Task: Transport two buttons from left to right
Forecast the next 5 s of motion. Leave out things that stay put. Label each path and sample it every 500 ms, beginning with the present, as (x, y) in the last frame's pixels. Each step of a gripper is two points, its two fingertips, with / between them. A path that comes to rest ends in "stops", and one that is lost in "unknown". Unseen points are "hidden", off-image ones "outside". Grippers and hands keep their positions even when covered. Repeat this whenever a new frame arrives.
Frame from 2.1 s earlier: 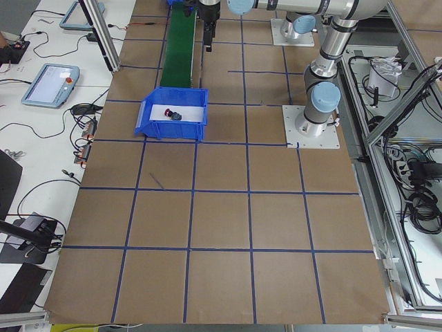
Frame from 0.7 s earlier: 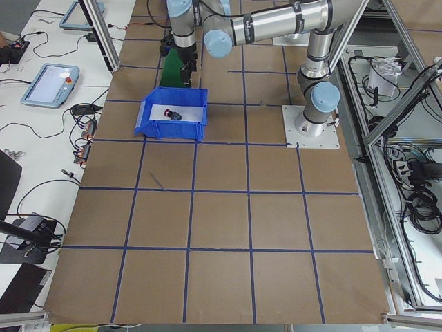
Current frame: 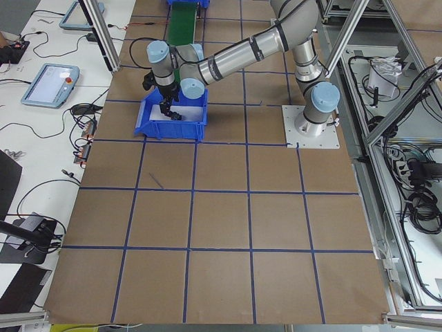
red-capped push button: (173, 115) (173, 115) (173, 115) (171, 113) (173, 95) (175, 78) (177, 75) stops
robot's left gripper: (170, 115)/(177, 101) (171, 121)/(179, 107) (171, 123)/(179, 110) (173, 120)/(177, 114) (170, 102)/(174, 96) (176, 80)/(179, 74) (180, 71)/(182, 66) (181, 77)/(183, 72) (181, 80)/(183, 75) (180, 80)/(182, 72) (179, 72)/(183, 61)

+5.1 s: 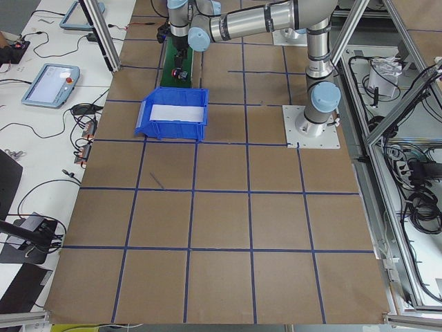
robot's left gripper: (180, 72)/(184, 59) (189, 77)/(195, 64) (192, 84)/(201, 72) (186, 92)/(199, 81) (178, 98)/(195, 90) (174, 105)/(192, 101) (167, 112)/(185, 113) (169, 118)/(187, 120) (167, 121)/(185, 122) (165, 122)/(183, 124) (165, 124)/(183, 125)

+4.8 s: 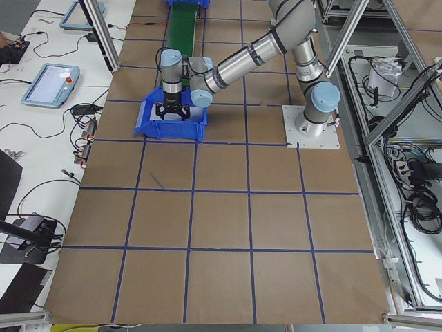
yellow-capped push button: hidden hidden hidden hidden hidden hidden hidden (174, 110) (175, 102) (178, 89) (180, 75)
robot's left gripper: (165, 123)/(183, 125) (165, 125)/(183, 126) (166, 126)/(184, 127) (165, 124)/(183, 125) (166, 123)/(184, 125) (166, 125)/(184, 126) (166, 125)/(182, 127) (165, 120)/(180, 121) (168, 94)/(184, 97) (172, 75)/(187, 78) (174, 69)/(188, 71)

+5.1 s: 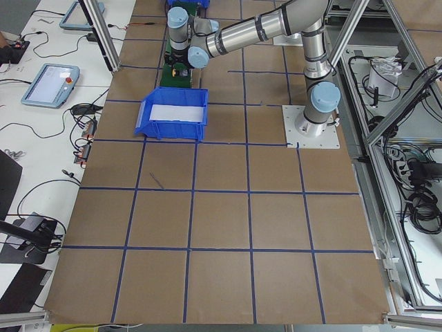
yellow-capped push button: (180, 73) (179, 73) (178, 73) (178, 72) (178, 70) (178, 69) (179, 67) (179, 65) (179, 63) stops
robot's left gripper: (174, 69)/(188, 72) (173, 72)/(187, 75) (170, 69)/(187, 72) (181, 56)/(200, 57) (204, 48)/(223, 42) (213, 50)/(222, 38) (212, 48)/(216, 36) stops
robot's right gripper: outside outside outside outside outside (192, 5)/outside (192, 6)/outside (191, 10)/(193, 1) (185, 22)/(188, 13) (184, 32)/(186, 23) (185, 35)/(188, 26)

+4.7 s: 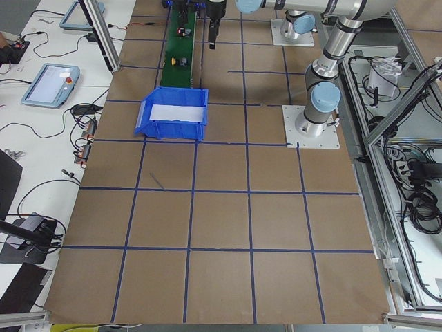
red-capped push button: (184, 32) (184, 31) (184, 30) (184, 28) (182, 12) hidden hidden hidden hidden hidden hidden
yellow-capped push button: (180, 62) (180, 60) (180, 58) (180, 57) (180, 56) (180, 54) (180, 53) (180, 51) (180, 49) stops
robot's left gripper: (212, 49)/(215, 36) (212, 51)/(215, 38) (212, 52)/(215, 39) (212, 52)/(215, 39) (212, 52)/(214, 39) (207, 57)/(207, 44) (208, 55)/(209, 41) (206, 50)/(209, 37) (207, 47)/(209, 34) (207, 51)/(209, 38) (209, 51)/(210, 39)
robot's right gripper: (184, 33)/(187, 24) (185, 36)/(188, 27) (187, 36)/(188, 30) (187, 34)/(188, 30) (181, 18)/(182, 13) outside outside outside outside outside outside

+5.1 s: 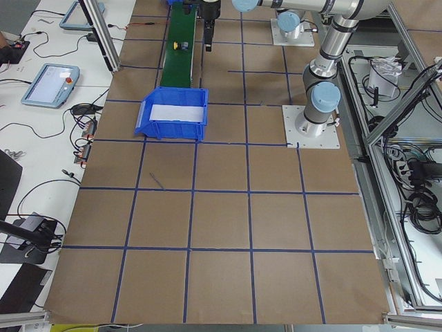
yellow-capped push button: (181, 46) (181, 44) (182, 43) (182, 41) (182, 39) (182, 38) (182, 36) (182, 35) (182, 34) stops
robot's right gripper: outside outside (187, 13)/(184, 3) (188, 21)/(186, 11) (188, 26)/(186, 17) (189, 28)/(187, 19) (190, 30)/(189, 21) (189, 32)/(189, 23) (188, 33)/(189, 25) (187, 35)/(189, 27) (187, 34)/(188, 30)

